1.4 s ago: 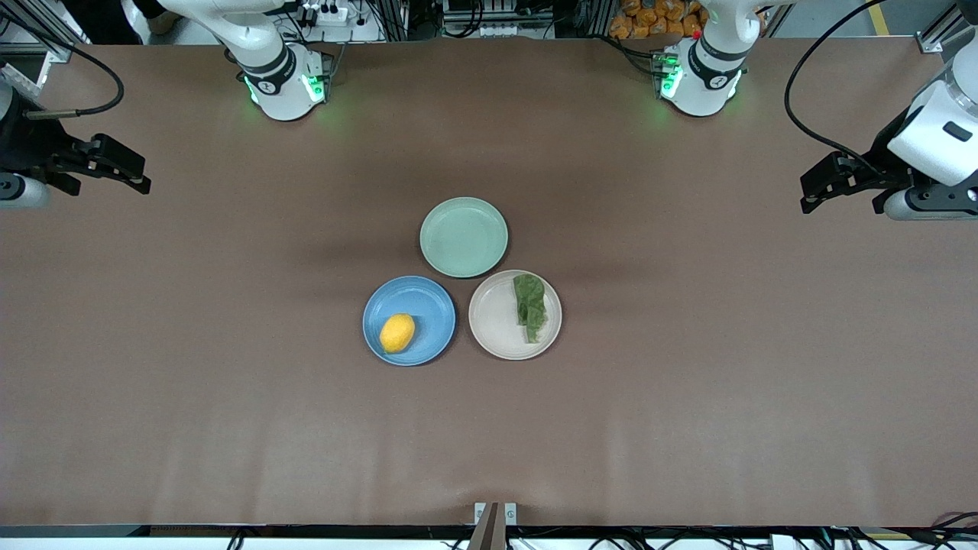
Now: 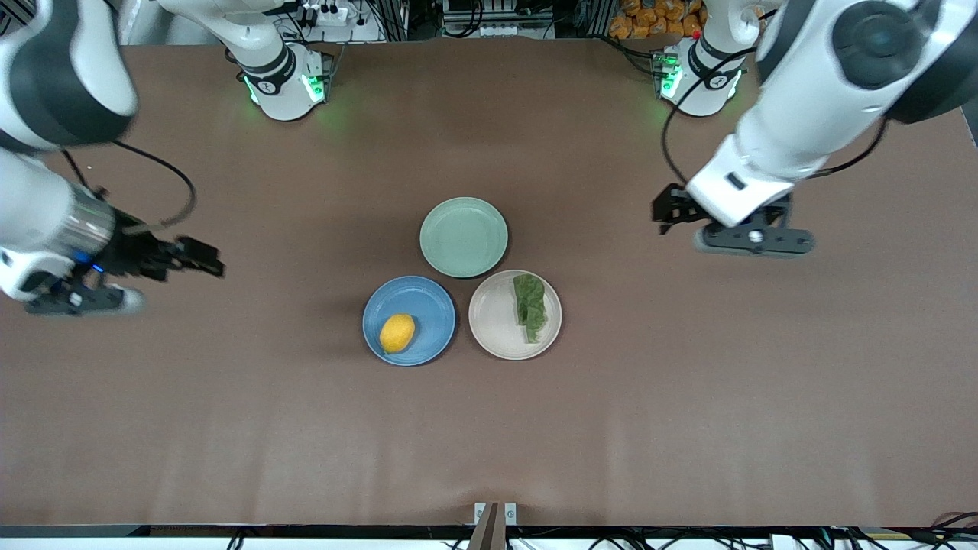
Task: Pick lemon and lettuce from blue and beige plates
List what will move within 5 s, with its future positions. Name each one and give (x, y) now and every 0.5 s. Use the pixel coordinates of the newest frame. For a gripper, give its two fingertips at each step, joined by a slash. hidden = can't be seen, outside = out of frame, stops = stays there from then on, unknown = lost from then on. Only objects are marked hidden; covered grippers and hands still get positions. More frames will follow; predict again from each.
yellow lemon: (397, 333) (397, 333) (397, 333) (397, 333) (397, 333) (397, 333) (354, 333) (294, 333) (235, 332) (242, 328) (246, 326)
green lettuce leaf: (530, 306) (530, 306) (530, 306) (530, 306) (530, 306) (529, 306) (531, 308) (583, 309) (678, 309) (715, 312) (716, 316)
robot's left gripper: (664, 230)/(724, 234) (578, 256)/(632, 256) (509, 280)/(556, 276) (498, 308)/(540, 304) (504, 311)/(543, 307) (517, 315)/(537, 313) (526, 315)/(527, 314) (552, 313)/(553, 313) (670, 306)/(671, 306) (727, 319)/(728, 319) (717, 330)/(718, 330)
robot's right gripper: (168, 276)/(221, 271) (282, 334)/(329, 336) (346, 335)/(386, 346) (368, 333)/(405, 348) (378, 328)/(414, 343) (389, 330)/(413, 340) (364, 333)/(390, 344) (247, 327)/(275, 330) (221, 332)/(246, 333) (232, 329)/(257, 329) (222, 329)/(259, 327)

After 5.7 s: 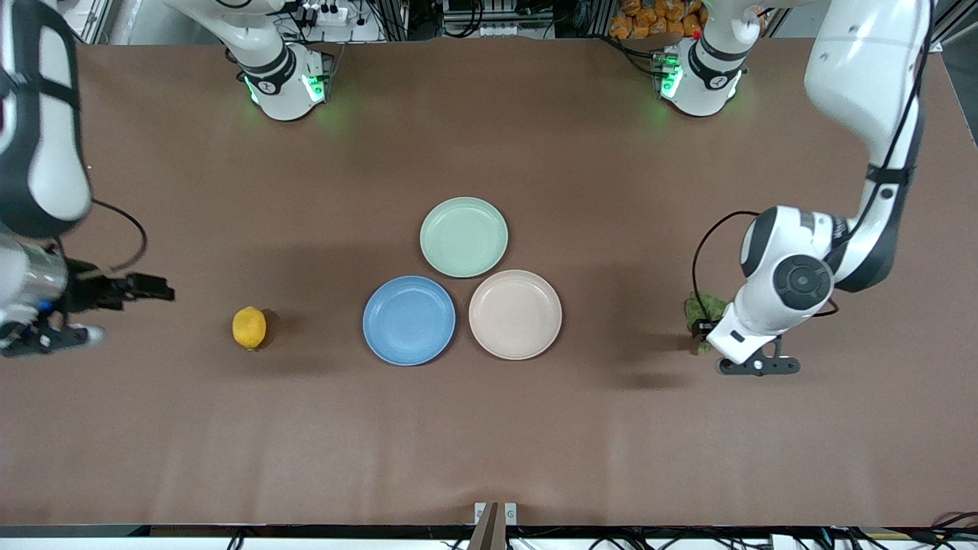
robot's left gripper: (705, 339)/(742, 338) (747, 304)/(805, 301) (776, 261)/(842, 259) (809, 240)/(877, 238) (815, 221)/(886, 220) (817, 216)/(887, 215) (815, 215)/(885, 215) (822, 216)/(892, 215) (806, 207)/(870, 206) (812, 209)/(876, 207) (818, 208)/(883, 206)
robot's right gripper: (123, 304)/(171, 295) (114, 247)/(168, 241) (91, 216)/(151, 216) (62, 224)/(127, 226) (58, 219)/(123, 221) (56, 210)/(121, 213) stops

